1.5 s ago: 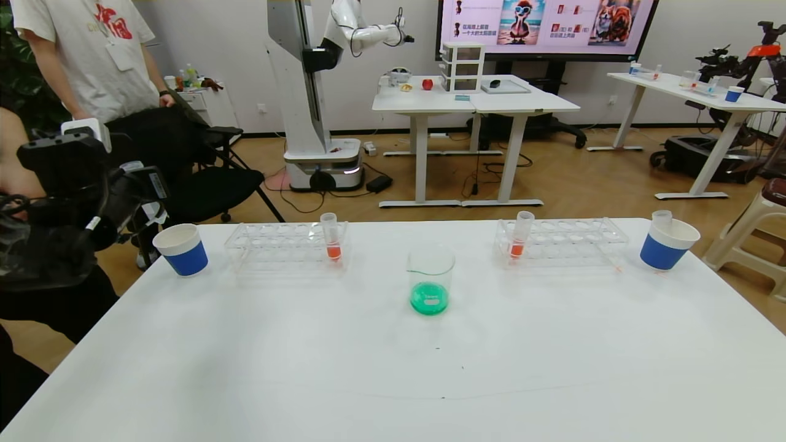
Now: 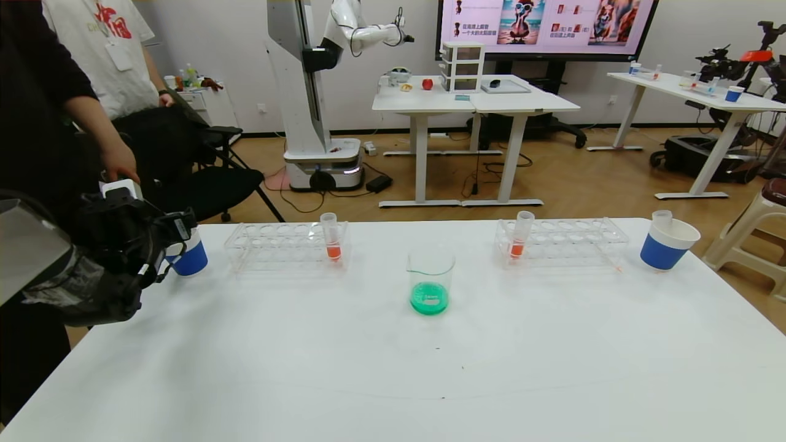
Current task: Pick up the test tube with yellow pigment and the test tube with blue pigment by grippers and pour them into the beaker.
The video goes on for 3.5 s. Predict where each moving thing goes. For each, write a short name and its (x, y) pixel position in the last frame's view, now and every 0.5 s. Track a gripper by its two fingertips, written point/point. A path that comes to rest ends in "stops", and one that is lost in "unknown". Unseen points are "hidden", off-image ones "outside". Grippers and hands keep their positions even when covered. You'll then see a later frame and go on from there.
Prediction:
left black gripper: (169, 250)/(196, 238) (196, 219)/(229, 207) (224, 188)/(262, 176) (148, 113)/(178, 96) outside outside outside outside

